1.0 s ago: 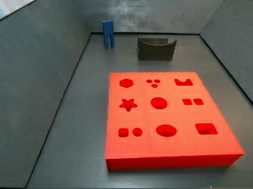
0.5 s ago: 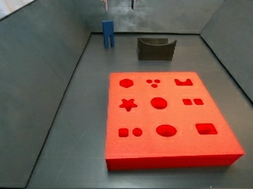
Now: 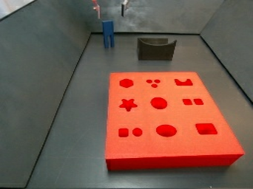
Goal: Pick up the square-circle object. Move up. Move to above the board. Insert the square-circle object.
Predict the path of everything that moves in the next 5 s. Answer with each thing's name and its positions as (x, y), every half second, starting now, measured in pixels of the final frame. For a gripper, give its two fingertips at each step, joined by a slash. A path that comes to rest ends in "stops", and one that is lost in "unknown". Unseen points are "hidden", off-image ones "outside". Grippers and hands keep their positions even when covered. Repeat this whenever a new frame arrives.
blue two-pronged square-circle peg: (108, 34) (108, 34) (108, 34) (109, 34) (109, 34) (110, 25) (111, 16) (112, 8) hidden hidden (119, 0)
gripper: (123, 17)/(101, 18) (118, 22)/(97, 24) (118, 30)/(98, 32) (112, 30)/(103, 31) (113, 31)/(104, 32) (115, 28)/(105, 29) (115, 15)/(105, 16) outside outside outside outside

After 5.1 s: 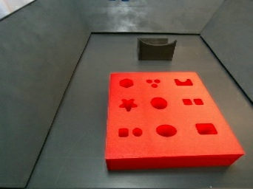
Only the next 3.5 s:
blue two-pronged square-circle peg: (119, 0) (126, 0) (130, 23) (133, 51) (132, 92) (132, 110) (133, 116) (134, 120)
gripper: outside outside outside (150, 49)/(123, 52) (146, 90)/(121, 95) (141, 106)/(118, 111) (141, 108)/(118, 112) (144, 123)/(123, 127)

